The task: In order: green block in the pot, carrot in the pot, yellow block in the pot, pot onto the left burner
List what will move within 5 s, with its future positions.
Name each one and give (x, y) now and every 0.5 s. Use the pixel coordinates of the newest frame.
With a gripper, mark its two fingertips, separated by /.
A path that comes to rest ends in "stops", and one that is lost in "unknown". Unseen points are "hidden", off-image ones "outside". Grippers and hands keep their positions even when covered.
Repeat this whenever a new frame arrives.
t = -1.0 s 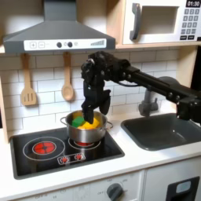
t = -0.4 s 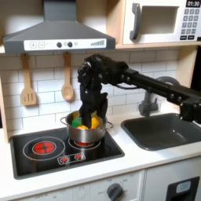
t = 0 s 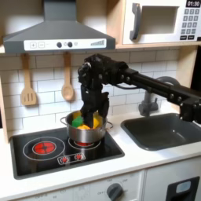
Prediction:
gripper: (90, 124)/(100, 115) (89, 124)/(100, 115) (89, 124)/(100, 115) (89, 124)/(100, 115) (89, 124)/(100, 115) (89, 124)/(100, 115) (89, 124)/(100, 115) (89, 124)/(100, 114) (88, 127)/(96, 116) (84, 140)/(91, 130) (83, 140)/(89, 132)

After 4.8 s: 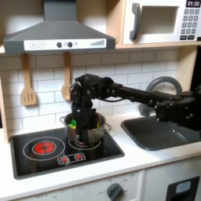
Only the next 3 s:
steel pot: (85, 128) (84, 128) (81, 127) (81, 128) (82, 128) (71, 131) (62, 138)
yellow block: (93, 125) (92, 125) (90, 125) (90, 126) (90, 128) (78, 131) (70, 137)
green block: (77, 123) (77, 123) hidden hidden (84, 121) (72, 124) (63, 130)
gripper: (84, 140)/(90, 132) (82, 140)/(88, 132) (78, 138)/(83, 131) (74, 134)/(75, 133) (70, 134)/(71, 134) (59, 137)/(59, 137) (51, 146)/(51, 146)

